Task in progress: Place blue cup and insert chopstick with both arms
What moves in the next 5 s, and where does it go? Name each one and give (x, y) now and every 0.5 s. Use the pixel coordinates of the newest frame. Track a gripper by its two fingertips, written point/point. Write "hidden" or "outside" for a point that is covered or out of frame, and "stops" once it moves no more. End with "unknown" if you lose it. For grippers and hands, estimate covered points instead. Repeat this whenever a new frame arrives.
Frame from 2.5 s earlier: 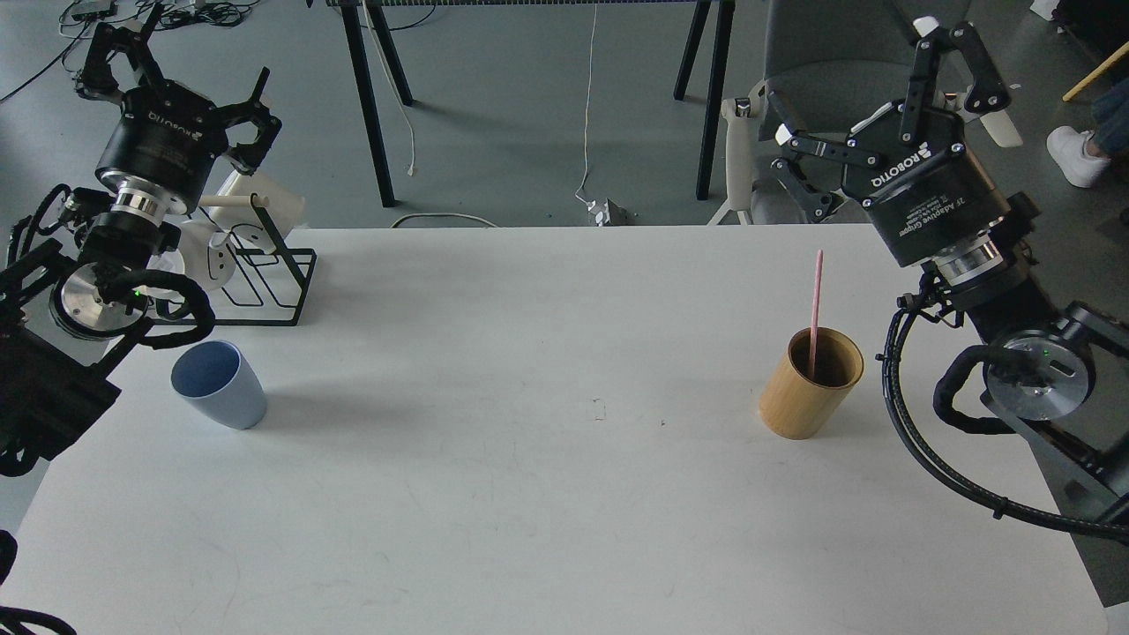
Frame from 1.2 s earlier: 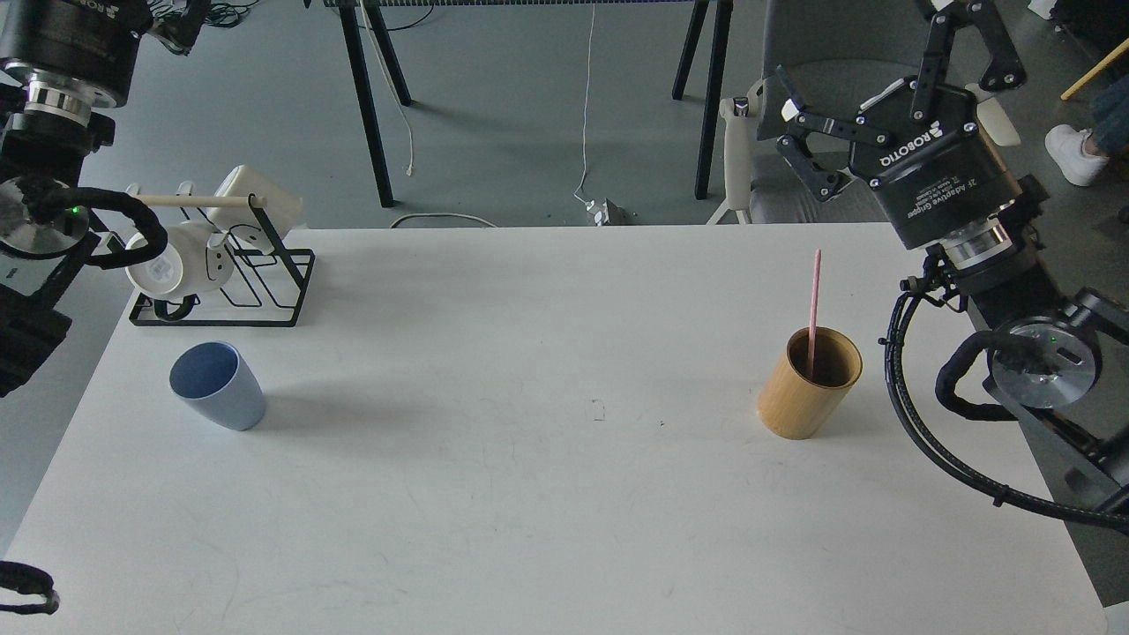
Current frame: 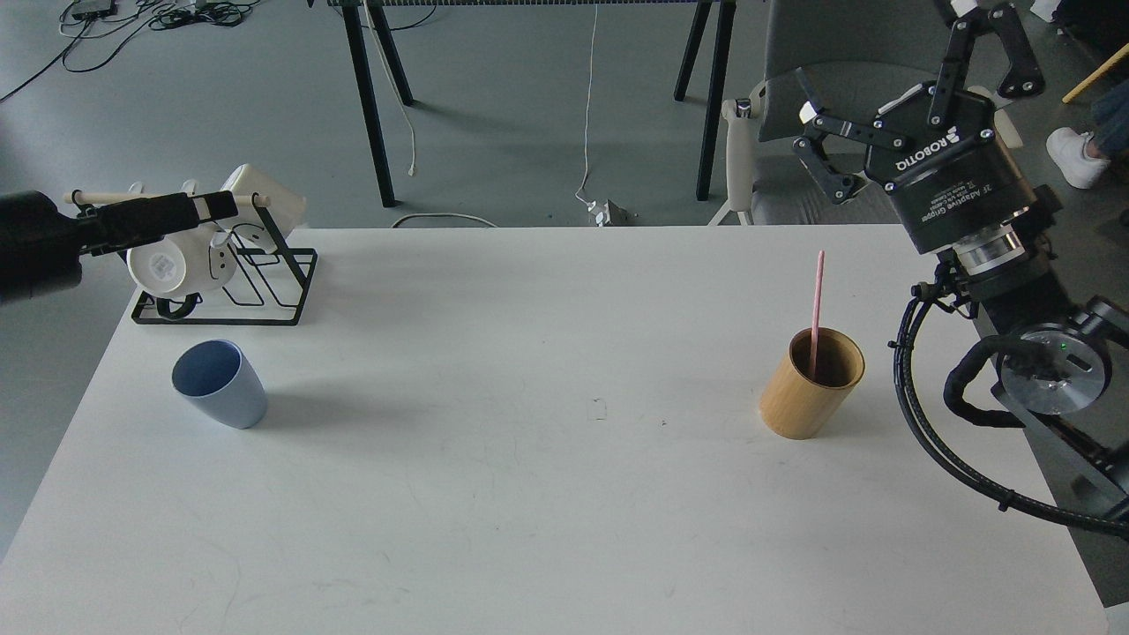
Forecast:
blue cup: (219, 385) (219, 385) (219, 385) (220, 385) (219, 377) (307, 323) (520, 343) (578, 368) (581, 383) (588, 388) (589, 388)
robot's left gripper: (217, 211)/(165, 217) (182, 336)/(117, 322) (200, 356)/(138, 345) (195, 364)/(170, 360) (182, 353)/(180, 353) (284, 285)/(283, 284) (537, 309)/(535, 307) (576, 331)/(574, 328) (575, 349)/(570, 342) (592, 360)/(572, 335) (594, 300)/(551, 285)
robot's right gripper: outside/(805, 56) outside/(804, 67) outside/(805, 80) (913, 4)/(803, 85) (907, 21)/(801, 100) outside/(854, 39) outside outside/(931, 3) outside/(923, 17) outside/(923, 22) outside

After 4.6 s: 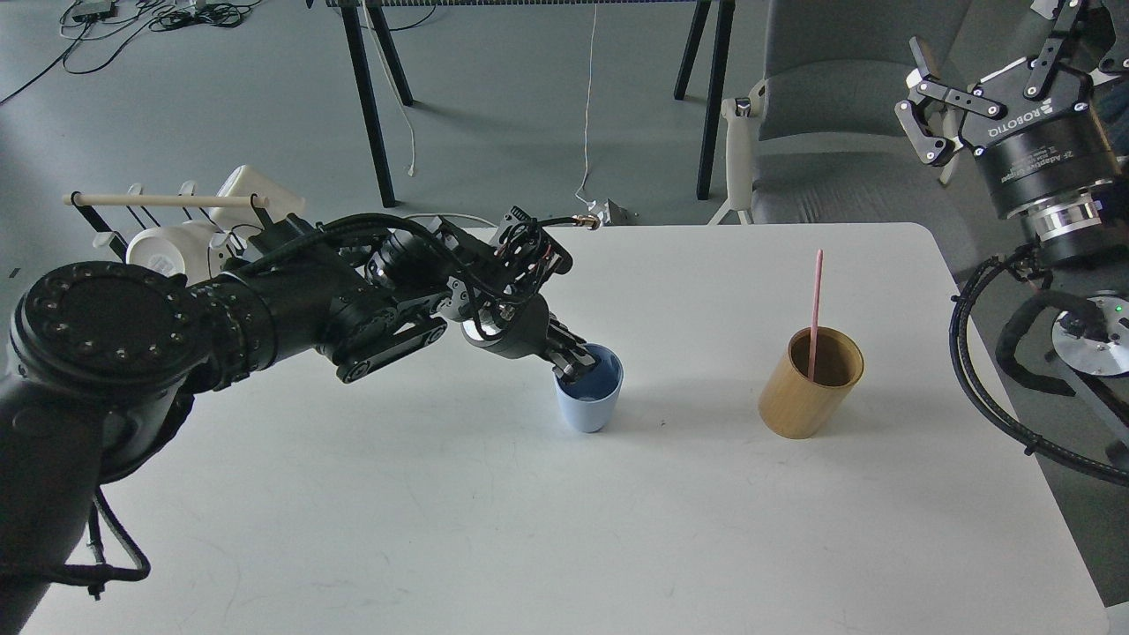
pink chopstick: (815, 328) (815, 328) (815, 328) (815, 328) (815, 328) (815, 326) (821, 316) (880, 229) (741, 147) (678, 204) (615, 262)
robot's left gripper: (597, 360)/(574, 333) (593, 289)/(548, 278) (545, 53)/(546, 115) outside/(511, 77) (476, 27)/(506, 101) (471, 35)/(502, 108) (462, 33)/(496, 107) (442, 67)/(473, 135) (421, 145)/(448, 207) (418, 161)/(444, 222) (414, 162)/(441, 223)
robot's right gripper: outside/(924, 19) outside (978, 85)/(1027, 93) (829, 252)/(876, 250) (779, 265)/(803, 264) (791, 262)/(800, 262) (817, 252)/(817, 252) (949, 115)/(949, 115) (701, 63)/(701, 63) (585, 154)/(585, 154) (581, 194)/(581, 194)

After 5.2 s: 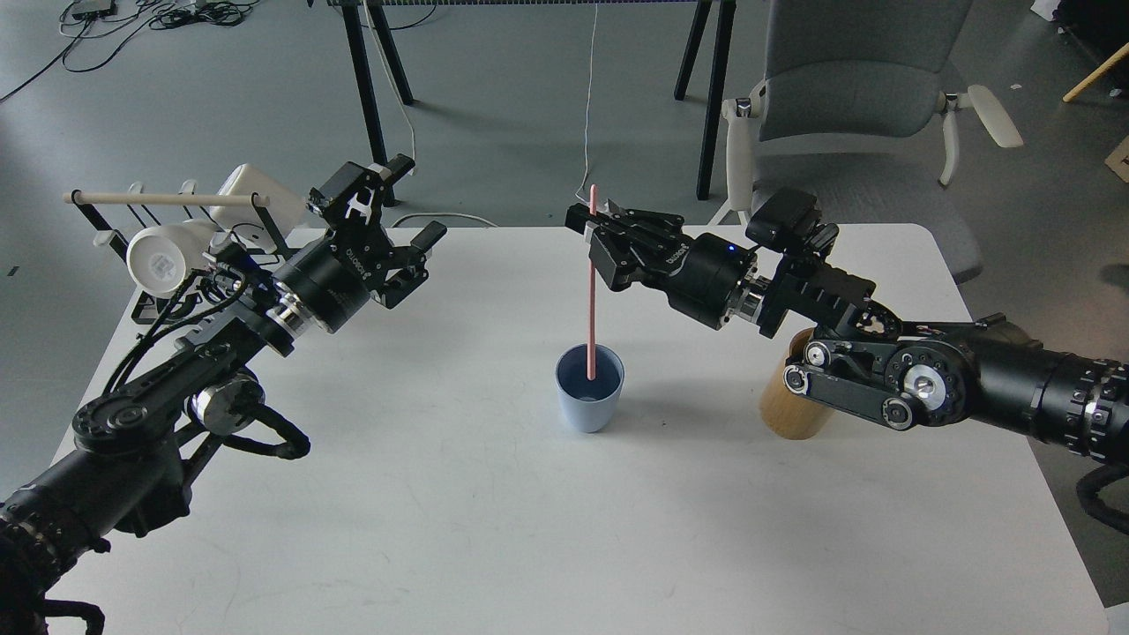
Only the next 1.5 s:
pink chopstick: (591, 284) (579, 315) (574, 335) (579, 337)
robot's left gripper: (414, 162)/(441, 223) (413, 162)/(440, 223) (410, 161)/(438, 222) (381, 120)/(421, 184)
robot's right gripper: (570, 204)/(570, 204) (553, 234)/(556, 231) (540, 242)/(578, 217) (629, 29)/(664, 56)

